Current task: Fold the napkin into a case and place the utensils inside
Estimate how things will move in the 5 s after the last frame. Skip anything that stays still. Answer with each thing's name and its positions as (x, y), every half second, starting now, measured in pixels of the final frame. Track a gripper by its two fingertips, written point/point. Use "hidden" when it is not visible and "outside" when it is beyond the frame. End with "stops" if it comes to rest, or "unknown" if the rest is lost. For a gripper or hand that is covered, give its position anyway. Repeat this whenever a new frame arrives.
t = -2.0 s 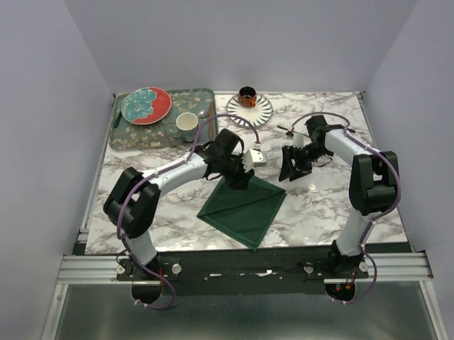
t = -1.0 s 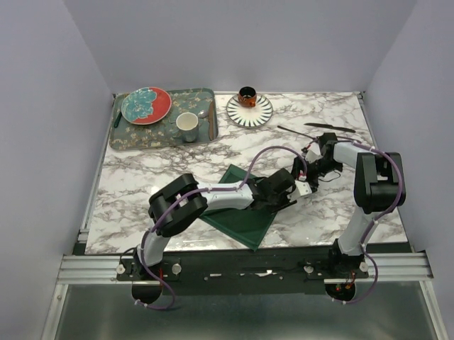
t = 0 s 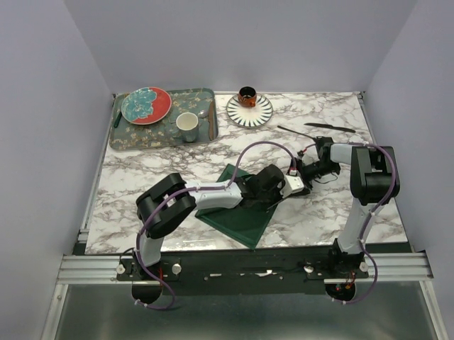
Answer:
robot's left gripper: (276, 203)/(276, 203) (278, 197)/(281, 203) (279, 199)/(281, 203) (277, 198)/(277, 198) (280, 193)/(280, 193) stops
robot's right gripper: (279, 188)/(286, 196) (278, 188)/(286, 196) (279, 187)/(287, 196) (279, 186)/(287, 195) (274, 182)/(284, 192) (274, 183)/(279, 189) stops

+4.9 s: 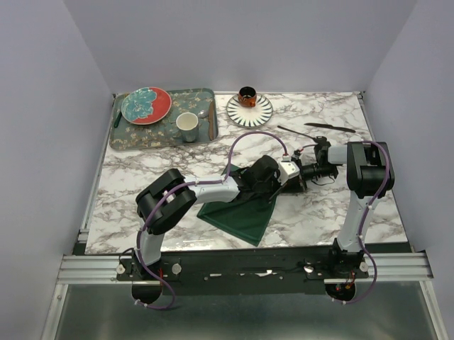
dark green napkin: (243, 205) (243, 205) (243, 205) (243, 205) (244, 205) (244, 205) (246, 205) (247, 205) (248, 205) (248, 205) (250, 180)
robot's left gripper: (279, 193)/(279, 193) (273, 187)/(279, 197) (227, 159)/(234, 164) (224, 163)/(230, 167) (227, 166)/(233, 169) (227, 167)/(233, 169) (228, 170)/(231, 170) (230, 172)/(231, 172) (230, 172)/(233, 173) (231, 174)/(232, 174) (229, 158)/(229, 158)
robot's right gripper: (277, 186)/(279, 191) (279, 188)/(279, 188) (279, 192)/(279, 192) (281, 191)/(281, 191) (282, 191)/(282, 191) (282, 190)/(282, 190) (282, 189)/(282, 189) (282, 187)/(282, 187) (282, 187)/(282, 187) (282, 186)/(282, 186) (285, 168)/(285, 168)

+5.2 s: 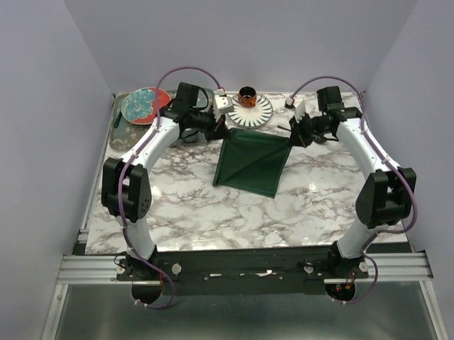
dark green napkin: (252, 162) (250, 135) (247, 166) (244, 180) (246, 187) (246, 187) (244, 188) (242, 189) (241, 190) stops
robot's left gripper: (231, 135)/(231, 135) (230, 132)/(230, 132) (223, 184)/(223, 184) (220, 205)/(220, 205) (218, 189)/(213, 201) (220, 163)/(224, 166) (218, 173)/(221, 174) (209, 185)/(214, 186) (212, 173)/(215, 179) (208, 190)/(210, 195) (216, 176)/(221, 183)
robot's right gripper: (289, 144)/(289, 144) (289, 128)/(289, 128) (281, 178)/(281, 178) (278, 196)/(278, 196) (286, 199)/(282, 181) (272, 172)/(277, 166) (273, 196)/(279, 194) (272, 177)/(279, 173) (276, 193)/(288, 193) (269, 187)/(280, 190) (272, 163)/(282, 165)

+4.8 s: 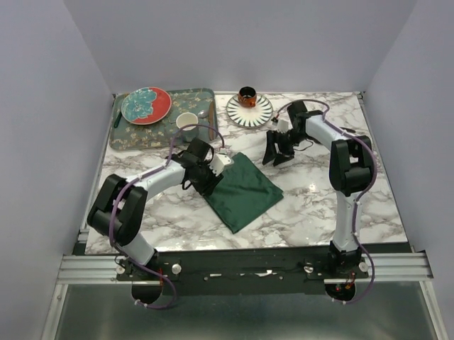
robot's left gripper: (208, 187)/(212, 193) (235, 195)/(238, 203) (246, 209)/(249, 217) (248, 214)/(250, 222) (245, 218)/(247, 224) (243, 222)/(244, 227) (243, 226)/(243, 226) (242, 227)/(242, 227) stops
robot's right gripper: (264, 163)/(274, 165) (281, 194)/(286, 195) (281, 196)/(283, 197) (281, 196)/(281, 196) (281, 196)/(281, 196) (281, 196)/(281, 196) (281, 196)/(281, 196) (281, 196)/(281, 196) (284, 189)/(290, 193) (280, 182)/(286, 186) (276, 185)/(280, 187)

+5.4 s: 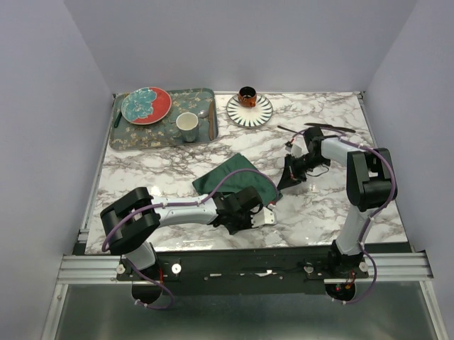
dark green napkin: (237, 191) (239, 191) (240, 191) (239, 190) (241, 181) (248, 173) (250, 174) (249, 174) (248, 174) (249, 174) (250, 178)
robot's left gripper: (241, 226)/(241, 229) (241, 227)/(241, 229) (241, 224)/(241, 232) (239, 206)/(242, 216) (208, 179)/(211, 184) (214, 193)/(216, 196) (219, 181)/(222, 186) (233, 204)/(238, 205) (228, 200)/(235, 200) (238, 183)/(246, 181) (235, 198)/(242, 191)
robot's right gripper: (278, 188)/(278, 188) (281, 190)/(281, 190) (281, 194)/(284, 195) (282, 196)/(282, 196) (277, 163)/(277, 163) (274, 141)/(279, 138) (274, 165)/(279, 163) (270, 199)/(274, 201) (270, 200)/(276, 202) (255, 175)/(265, 181) (255, 191)/(263, 201)

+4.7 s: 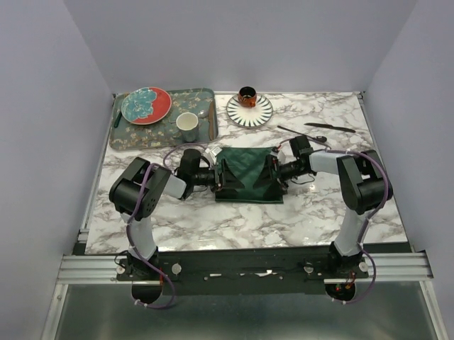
dark green napkin: (249, 175) (250, 181) (250, 183) (251, 184) (251, 184) (251, 184) (251, 184) (251, 184) (251, 185) (249, 186) (249, 188)
robot's left gripper: (238, 192)/(245, 186) (235, 199)/(238, 195) (244, 175)/(245, 175) (236, 189)/(237, 189) (233, 170)/(235, 171) (229, 173)/(231, 175) (227, 174)/(230, 176) (227, 174)/(230, 175) (225, 170)/(228, 172) (215, 166)/(219, 168) (207, 161)/(212, 163)
robot's right gripper: (254, 187)/(264, 196) (256, 194)/(265, 203) (253, 170)/(260, 176) (264, 181)/(268, 185) (276, 154)/(283, 156) (276, 157)/(285, 160) (276, 159)/(282, 161) (275, 157)/(282, 160) (278, 159)/(278, 159) (277, 160)/(277, 160) (267, 167)/(267, 167)

